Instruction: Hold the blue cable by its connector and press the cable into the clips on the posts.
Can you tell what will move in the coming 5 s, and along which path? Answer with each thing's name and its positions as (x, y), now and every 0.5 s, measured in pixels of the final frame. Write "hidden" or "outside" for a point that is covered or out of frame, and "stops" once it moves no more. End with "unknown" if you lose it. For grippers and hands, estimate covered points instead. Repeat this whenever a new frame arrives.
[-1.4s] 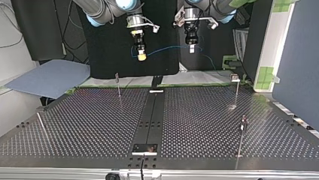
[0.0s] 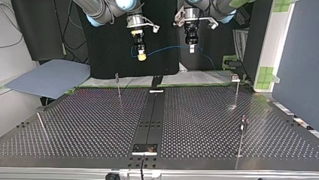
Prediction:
blue cable: (179, 53) (179, 53) (179, 53) (179, 53) (180, 52) (183, 49) (183, 48) (184, 49) (185, 51) (187, 55) (188, 64)
robot's left gripper: (192, 52) (192, 52) (192, 52) (192, 52) (192, 52) (192, 44) (192, 43) (192, 43) (192, 47) (197, 52) (202, 66)
robot's right gripper: (143, 57) (143, 57) (143, 57) (143, 57) (143, 57) (149, 52) (149, 49) (149, 49) (152, 50) (159, 57) (156, 70)

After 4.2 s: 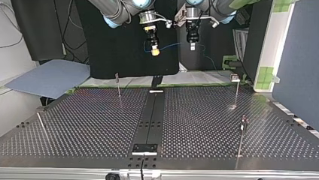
blue cable: (186, 52) (187, 58) (188, 69) (193, 74) (198, 79) (206, 84) (213, 89) (215, 93) (214, 94) (214, 97) (214, 102)
robot's left gripper: (193, 49) (199, 57) (205, 72) (215, 81) (236, 91) (247, 100) (263, 111) (269, 122) (264, 122) (263, 128) (272, 132)
robot's right gripper: (156, 52) (157, 61) (155, 75) (152, 84) (158, 86) (164, 95) (166, 101) (171, 107) (171, 107) (170, 107) (165, 112)

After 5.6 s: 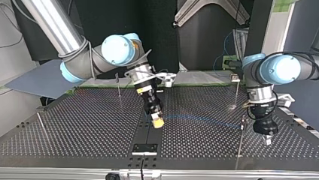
blue cable: (215, 107) (216, 111) (215, 113) (213, 112) (211, 110) (208, 109) stops
robot's left gripper: (269, 143) (268, 146) (262, 144) (258, 143) (261, 139) (251, 120) (249, 105) (252, 106) (249, 107) (249, 112) (245, 111)
robot's right gripper: (160, 121) (162, 126) (160, 135) (160, 134) (160, 133) (159, 134) (159, 133) (158, 131) stops

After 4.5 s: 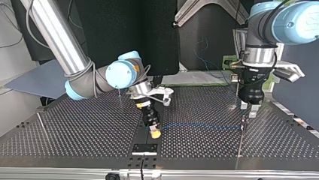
robot's left gripper: (249, 112) (245, 111) (246, 110) (243, 110) (226, 113) (226, 119) (223, 127) (226, 132) (226, 133) (227, 132) (223, 125)
robot's right gripper: (157, 131) (157, 131) (157, 130) (157, 130) (157, 130) (157, 130) (158, 130) (159, 129) (159, 129) (158, 129) (156, 121)

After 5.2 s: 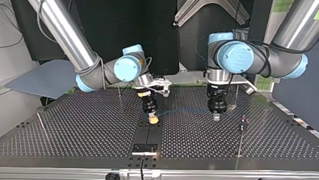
blue cable: (206, 102) (209, 100) (211, 97) (210, 92) (210, 90) (208, 89) (208, 90) (206, 89) (205, 91) (202, 90) (199, 89)
robot's left gripper: (217, 119) (197, 108) (183, 87) (175, 77) (175, 74) (172, 76) (166, 77) (161, 70) (157, 64) (149, 64) (145, 65)
robot's right gripper: (155, 117) (149, 110) (144, 102) (137, 95) (135, 83) (133, 68) (128, 53) (121, 46) (113, 57) (104, 67) (98, 67)

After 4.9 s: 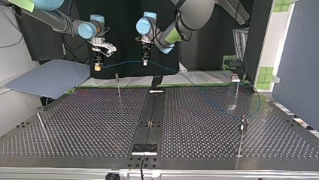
blue cable: (200, 89) (198, 89) (198, 90) (198, 90) (197, 90) (195, 91) stops
robot's left gripper: (145, 65) (141, 68) (137, 67) (133, 70) (131, 73) (129, 78) (129, 79) (127, 78) (128, 81) (128, 82) (130, 83)
robot's right gripper: (100, 67) (93, 69) (97, 71) (99, 72) (95, 74) (94, 76) (92, 78) (93, 76) (94, 77) (93, 78) (92, 82)

